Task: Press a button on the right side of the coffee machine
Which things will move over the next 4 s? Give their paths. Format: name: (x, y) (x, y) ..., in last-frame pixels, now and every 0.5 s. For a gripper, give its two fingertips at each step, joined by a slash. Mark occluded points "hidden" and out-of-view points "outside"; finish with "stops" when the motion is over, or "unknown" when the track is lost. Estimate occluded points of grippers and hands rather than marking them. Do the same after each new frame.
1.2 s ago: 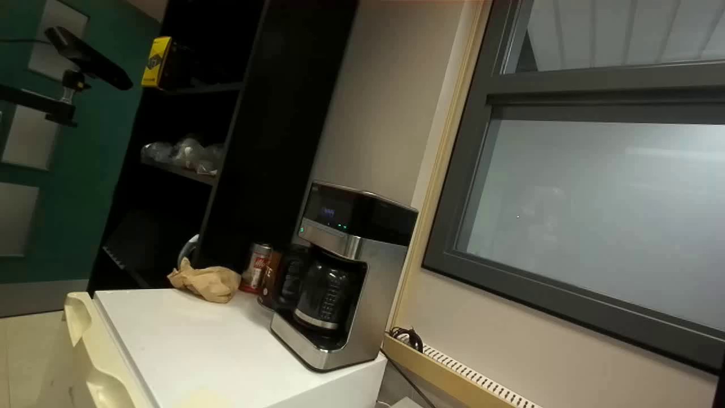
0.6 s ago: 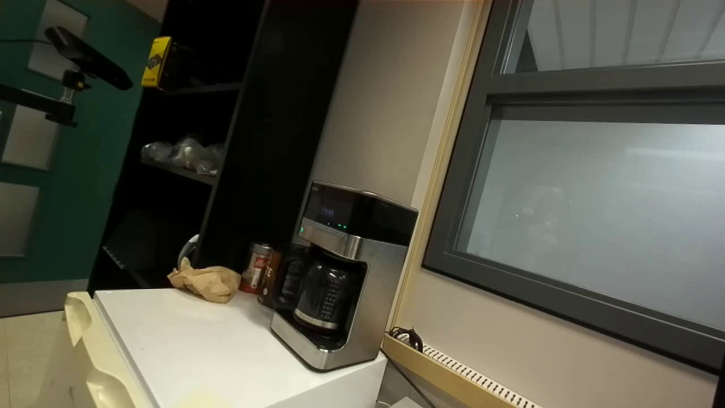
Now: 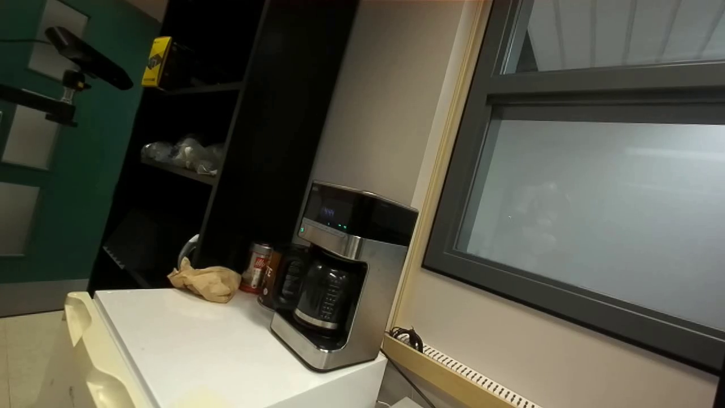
gripper: outside (120, 126)/(84, 133) (230, 144)/(229, 144) (289, 175)/(289, 175) (311, 221)/(311, 221) (334, 231)/(333, 231) (338, 237)/(338, 237) stops

